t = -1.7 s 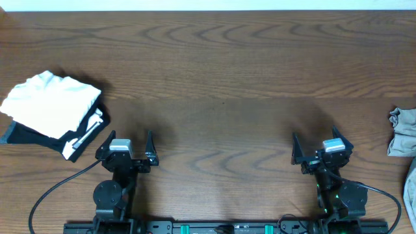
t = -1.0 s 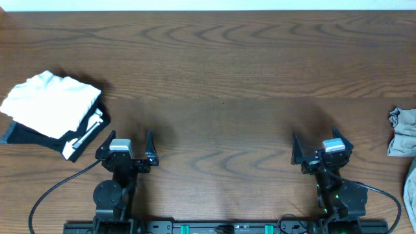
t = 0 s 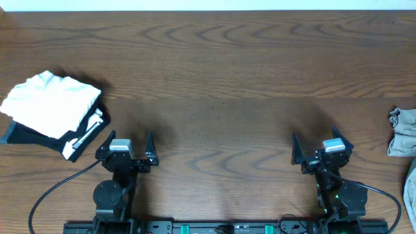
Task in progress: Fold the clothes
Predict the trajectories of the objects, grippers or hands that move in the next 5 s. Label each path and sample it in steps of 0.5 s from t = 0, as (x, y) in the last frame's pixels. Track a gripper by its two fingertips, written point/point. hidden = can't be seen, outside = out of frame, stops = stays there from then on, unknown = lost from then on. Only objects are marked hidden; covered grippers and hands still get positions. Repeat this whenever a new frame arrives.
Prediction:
khaki shorts: (407, 146) (407, 146) (407, 146) (407, 146) (407, 146) (407, 146) (401, 137) (361, 119) (318, 117) (288, 119) (276, 120)
robot's left gripper: (116, 132)/(151, 132) (116, 132)/(150, 132) (116, 126)/(150, 125) (117, 129)/(152, 124) (119, 136)/(153, 132) (119, 137)/(153, 132) (119, 137)/(153, 132) (119, 137)/(153, 132) (119, 137)/(153, 132) (120, 125)/(154, 121) (179, 115)/(205, 118)
robot's right gripper: (294, 133)/(330, 127) (294, 133)/(330, 128) (306, 127)/(344, 126) (303, 109)/(341, 108) (393, 117)/(398, 121) (391, 136)/(408, 153) (384, 121)/(384, 121) (280, 84)/(281, 83) (203, 129)/(213, 119) (250, 102)/(273, 93) (327, 122)/(353, 135)

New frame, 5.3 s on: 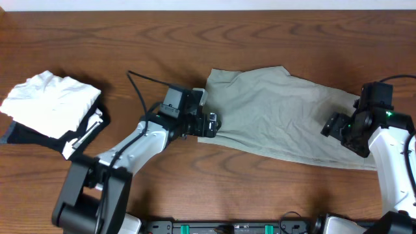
khaki shorts: (276, 120) (274, 121) (264, 124) (250, 124) (249, 123) (246, 122) (256, 121) (283, 119) (263, 119) (242, 119) (245, 112)
robot's left gripper: (197, 119)/(222, 124) (212, 134)/(220, 133) (181, 137)/(181, 137) (164, 136)/(183, 127) (158, 127)/(180, 120) (158, 130)/(180, 123) (156, 125)/(178, 120) (142, 131)/(169, 126) (139, 135)/(167, 130) stops
robot's right gripper: (326, 130)/(351, 145) (325, 131)/(350, 145) (331, 131)/(357, 147) (332, 132)/(357, 150) (330, 135)/(351, 152) (328, 129)/(334, 134) (338, 133)/(338, 133) (367, 104)/(367, 104) (279, 84)/(279, 84) (241, 92)/(241, 92) (284, 67)/(284, 67)

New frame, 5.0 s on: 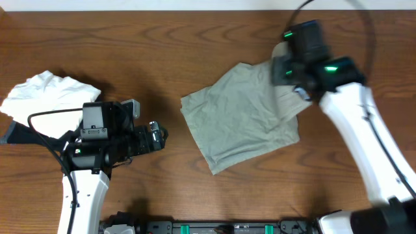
khaki shorts: (245, 112) (257, 98) (238, 111) (226, 116) (222, 122) (223, 124) (223, 124) (223, 124) (221, 127) (219, 136) (220, 143)
robot's left gripper: (139, 138)/(167, 132) (139, 138)/(167, 132) (139, 138)/(167, 132) (139, 138)/(167, 132) (139, 138)/(167, 132) (139, 137)/(167, 132) (157, 114)/(185, 119) (171, 80)/(196, 90) (181, 107)/(199, 114) (187, 141)/(188, 142) (180, 133)/(205, 131)
robot's right gripper: (284, 67)/(284, 67) (303, 63)/(303, 63) (248, 78)/(248, 78) (204, 112)/(204, 112) (197, 129)/(200, 127) (213, 130)/(218, 127) (253, 114)/(259, 115) (279, 113)/(284, 113) (295, 108)/(301, 109) (299, 107)/(305, 108) (299, 108)/(305, 109)

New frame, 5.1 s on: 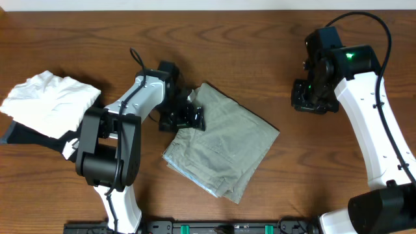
khaki shorts: (220, 144) (220, 145) (202, 141) (133, 82) (86, 65) (57, 71) (57, 89) (56, 104) stops
robot's left gripper: (181, 130)/(205, 129) (190, 121)/(208, 122) (185, 128)/(186, 128) (114, 73)/(115, 73) (67, 61)/(68, 61) (29, 81)/(30, 81) (12, 105)/(13, 104) outside/(17, 108) (56, 88)/(84, 69) (126, 89)/(158, 88) (121, 101)/(157, 103)
robot's right gripper: (299, 108)/(305, 109) (300, 108)/(306, 109) (301, 109)/(307, 110) (302, 109)/(308, 110) (302, 110)/(309, 111) (303, 110)/(309, 111) (303, 111)/(310, 112) (303, 110)/(310, 111) (300, 97)/(306, 98) (297, 73)/(320, 78) (319, 87)/(343, 92)

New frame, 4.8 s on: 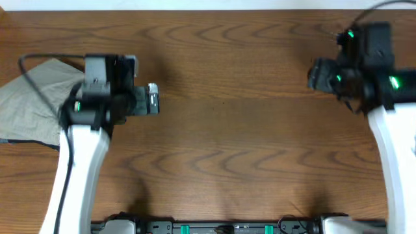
robot's left gripper: (124, 94)/(158, 95) (113, 122)/(150, 123) (114, 134)/(150, 134) (113, 134)/(150, 134) (113, 134)/(150, 134) (113, 134)/(150, 135) (114, 134)/(150, 135) (114, 134)/(150, 135) (113, 134)/(150, 135) (114, 150)/(150, 151) (119, 132)/(154, 133)
robot's right gripper: (310, 73)/(335, 79) (314, 124)/(352, 131) (309, 161)/(345, 168) (310, 161)/(346, 168) (314, 166)/(350, 171) (306, 132)/(345, 130) (298, 132)/(334, 129) stops

